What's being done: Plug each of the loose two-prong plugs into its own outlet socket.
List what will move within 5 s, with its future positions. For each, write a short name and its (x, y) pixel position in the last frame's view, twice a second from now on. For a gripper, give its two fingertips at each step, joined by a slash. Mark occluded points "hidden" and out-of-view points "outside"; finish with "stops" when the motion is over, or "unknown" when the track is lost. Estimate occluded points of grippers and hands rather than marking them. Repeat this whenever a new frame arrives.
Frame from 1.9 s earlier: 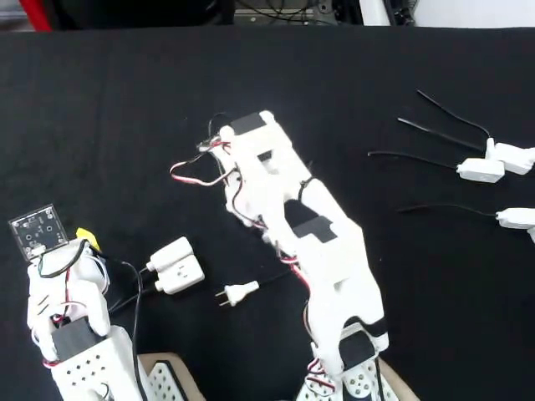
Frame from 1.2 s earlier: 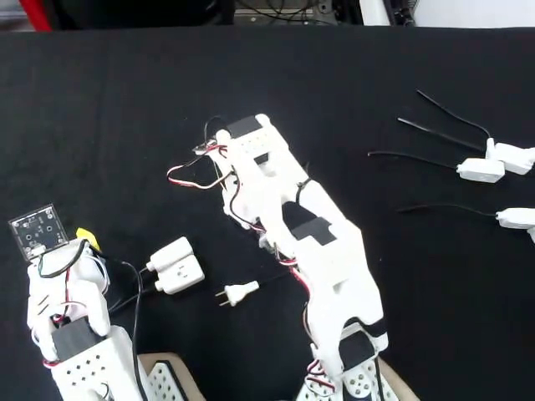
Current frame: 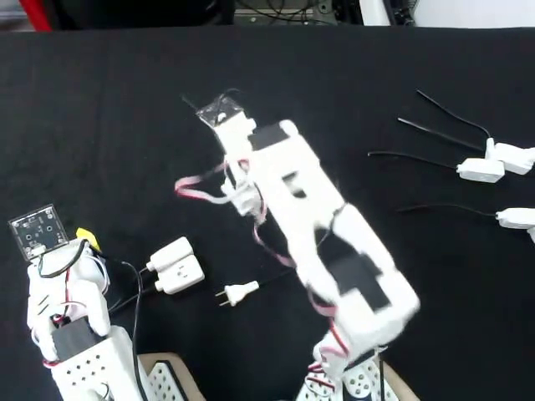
white two-prong plug with black cord: hidden (201, 176) (189, 202) (197, 190) (203, 186) (190, 204) (200, 195) (205, 194) (202, 206) (200, 216) (199, 220)
left gripper: (79, 229)/(72, 232) (146, 214)/(136, 215) (165, 189)/(142, 190) (184, 202)/(166, 196) (189, 216)/(170, 211) (180, 226)/(166, 215) (192, 228)/(174, 218) (196, 224)/(173, 217) (187, 213)/(158, 208) (179, 203)/(144, 200) (175, 198)/(139, 196)
right gripper: (251, 200)/(262, 194) (190, 181)/(206, 175) (176, 204)/(194, 197) (186, 194)/(202, 187) (192, 188)/(209, 183) (178, 208)/(195, 201) (189, 198)/(206, 193) (193, 196)/(211, 193) (188, 205)/(207, 202) (184, 213)/(203, 210) (182, 216)/(200, 210)

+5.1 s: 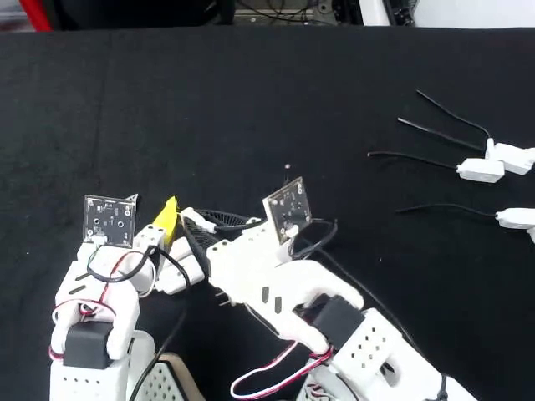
white outlet socket with black cord: (171, 254) (171, 254) (171, 253) (170, 252) (166, 248) (166, 249) (166, 249) (166, 249) (175, 235) (207, 219) (235, 213)
left gripper: (174, 196)/(138, 195) (170, 247)/(148, 235) (170, 251)/(149, 233) (167, 253)/(148, 231) (154, 254)/(141, 232) (155, 269)/(144, 242) (163, 276)/(147, 244) (156, 272)/(146, 246) (170, 253)/(159, 233) (202, 235)/(192, 216) (230, 228)/(219, 208)
right gripper: (181, 216)/(199, 211) (286, 185)/(298, 180) (285, 186)/(297, 182) (283, 188)/(296, 184) (283, 188)/(296, 184) (283, 188)/(296, 184) (283, 188)/(296, 184) (283, 188)/(296, 184) (287, 186)/(299, 182) (312, 178)/(324, 176) (355, 173)/(367, 173)

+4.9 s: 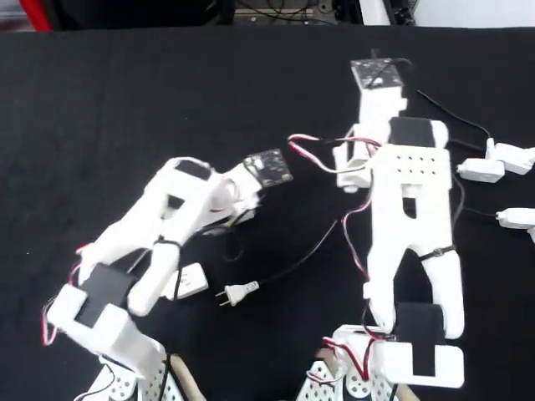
left gripper: (229, 228)/(218, 209) (234, 229)/(223, 207) (193, 243)/(181, 226) (159, 250)/(149, 242) stops
right gripper: (356, 173)/(369, 173) (349, 175)/(361, 174) (299, 192)/(311, 189) (262, 203)/(274, 197) (260, 199)/(271, 193) (262, 194)/(273, 188) (262, 198)/(273, 192) (262, 201)/(273, 196) (259, 205)/(271, 199) (255, 209)/(266, 203) (251, 213)/(262, 206)

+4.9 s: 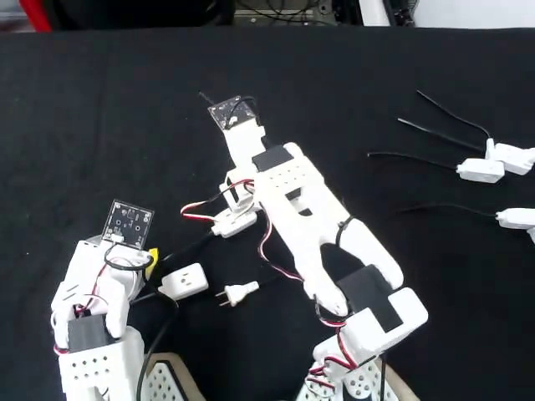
white outlet socket with black cord: (235, 221) (233, 223) (230, 229) (227, 237) (244, 233) (326, 218) (416, 210) (482, 206) (467, 200) (471, 204) (474, 206)
right gripper: (252, 212)/(262, 206) (250, 215)/(261, 208) (249, 223)/(259, 215) (247, 231)/(257, 223) (264, 229)/(274, 222) (347, 220)/(358, 215) (434, 216)/(446, 214) (499, 214)/(512, 214) (471, 188)/(500, 194) (378, 211)/(406, 212) (319, 239)/(346, 236)

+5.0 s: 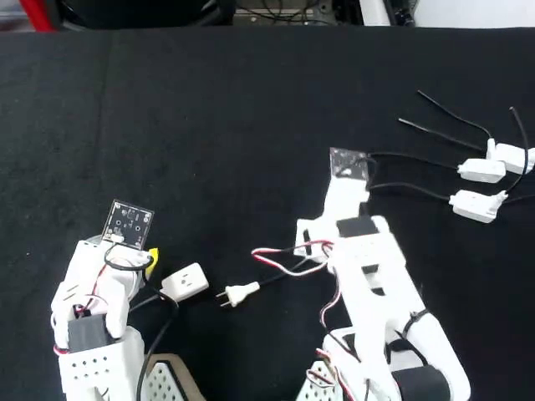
white two-prong plug with black cord: (240, 292) (240, 293) (240, 293) (240, 293) (243, 285) (252, 251) (253, 239) (254, 239) (246, 242) (237, 243) (233, 241)
right gripper: (319, 239)/(346, 236) (326, 234)/(348, 233) (323, 231)/(336, 231) (324, 236)/(336, 236) (323, 221)/(330, 222) (319, 179)/(325, 181) (306, 161)/(318, 162) (269, 206)/(289, 204) (246, 231)/(269, 229) (232, 245)/(254, 243) (231, 245)/(248, 239)

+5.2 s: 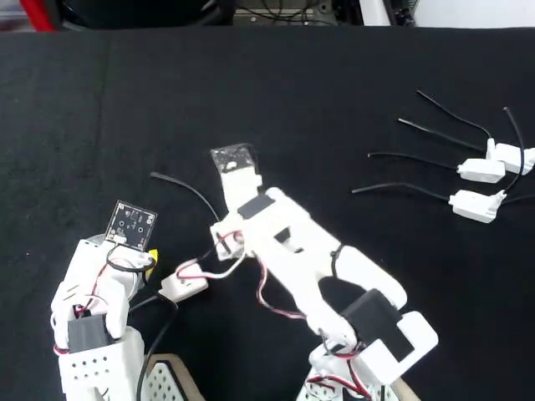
white two-prong plug with black cord: (232, 241) hidden hidden hidden hidden hidden hidden hidden hidden hidden (263, 155)
right gripper: (231, 245)/(247, 237) (239, 243)/(255, 235) (240, 236)/(255, 227) (267, 219)/(280, 211) (285, 212)/(299, 204) (286, 214)/(299, 207) (286, 216)/(300, 209) (288, 217)/(301, 211) (289, 219)/(302, 212) (274, 188)/(287, 182) (259, 156)/(273, 151)

